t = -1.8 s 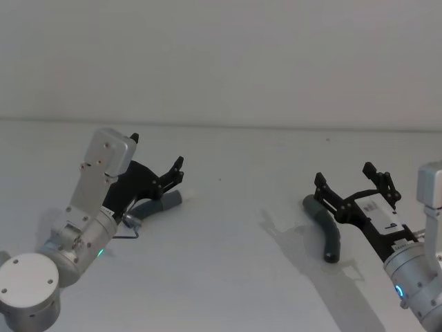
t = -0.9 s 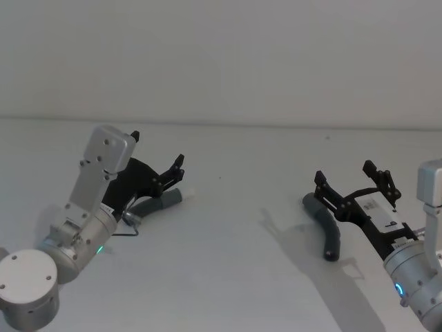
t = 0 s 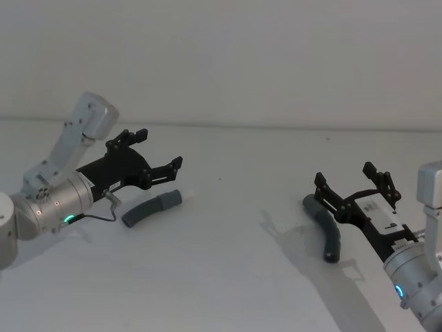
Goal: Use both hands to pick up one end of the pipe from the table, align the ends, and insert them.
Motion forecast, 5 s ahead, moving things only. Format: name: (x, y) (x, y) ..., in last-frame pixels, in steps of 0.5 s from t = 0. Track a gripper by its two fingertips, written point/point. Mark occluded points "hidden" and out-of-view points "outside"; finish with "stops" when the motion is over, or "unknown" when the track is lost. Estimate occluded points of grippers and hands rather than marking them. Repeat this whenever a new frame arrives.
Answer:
robot's left gripper: (146, 131)/(179, 159) (148, 139)/(175, 171) (145, 155)/(170, 186) (146, 166)/(171, 194) (150, 175)/(174, 201) (152, 182)/(175, 207) (158, 187)/(175, 206) (162, 193)/(170, 202) stops
robot's right gripper: (321, 181)/(367, 170) (321, 181)/(367, 170) (321, 181)/(367, 170) (321, 181)/(367, 170) (321, 181)/(367, 170) (321, 181)/(367, 170) (321, 181)/(367, 170) (321, 180)/(367, 169) (317, 180)/(359, 166) (314, 191)/(353, 177) (308, 212)/(344, 199)

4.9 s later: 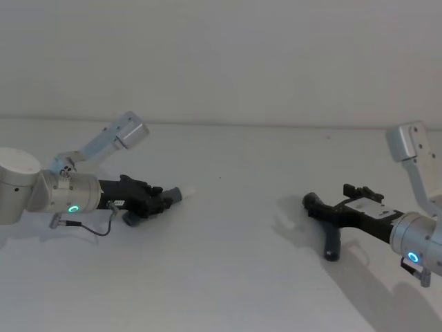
gray hose with white connector: (157, 205) (157, 205) (157, 205) (157, 205) (157, 205) (157, 205) (157, 205) (162, 188) (172, 171) (183, 172) (191, 179)
gray corrugated hose: (327, 225) (327, 225) (327, 225) (325, 226) (323, 227) (320, 230) (320, 230) (322, 211) (324, 198) (314, 207) (300, 225)
robot's left gripper: (162, 193)/(170, 202) (162, 193)/(170, 202) (162, 193)/(170, 202) (162, 193)/(170, 202) (162, 193)/(170, 202) (162, 193)/(170, 202) (162, 193)/(170, 202) (167, 172)/(174, 183) (178, 156)/(184, 168) (189, 159)/(192, 174) (199, 166)/(198, 183)
robot's right gripper: (309, 207)/(346, 194) (306, 222)/(342, 208) (305, 227)/(341, 213) (304, 234)/(338, 219) (308, 234)/(332, 223) (315, 231)/(325, 227) (315, 230)/(325, 226) (317, 210)/(327, 204) (319, 197)/(328, 189) (307, 208)/(314, 198) (294, 230)/(299, 217)

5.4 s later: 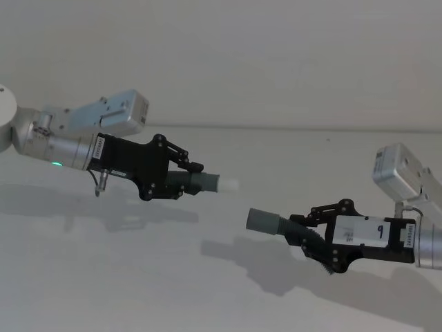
gray hose with white connector: (194, 182) (195, 183) (196, 185) (198, 185) (200, 182) (202, 182) (203, 185) (204, 187) stops
gray corrugated hose: (295, 232) (295, 230) (295, 228) (298, 222) (300, 212) (303, 210) (302, 213) (301, 216) (298, 219) (294, 222) (291, 221)
robot's left gripper: (203, 169)/(200, 186) (204, 171)/(201, 189) (206, 172)/(202, 190) (207, 173)/(203, 191) (209, 173)/(205, 191) (211, 173)/(208, 191) (212, 174)/(208, 192) (213, 176)/(209, 194) stops
robot's right gripper: (290, 236)/(294, 222) (289, 236)/(293, 222) (290, 232)/(294, 218) (293, 226)/(298, 213) (295, 220)/(300, 207) (297, 218)/(303, 205) (298, 221)/(303, 209) (296, 222)/(302, 210) (292, 223)/(298, 211) (287, 226)/(292, 214) (284, 225)/(290, 213)

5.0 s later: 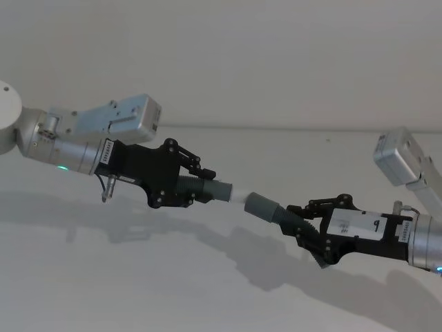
gray corrugated hose: (291, 221) (291, 219) (290, 217) (288, 216) (287, 215) (288, 214) (288, 212) stops

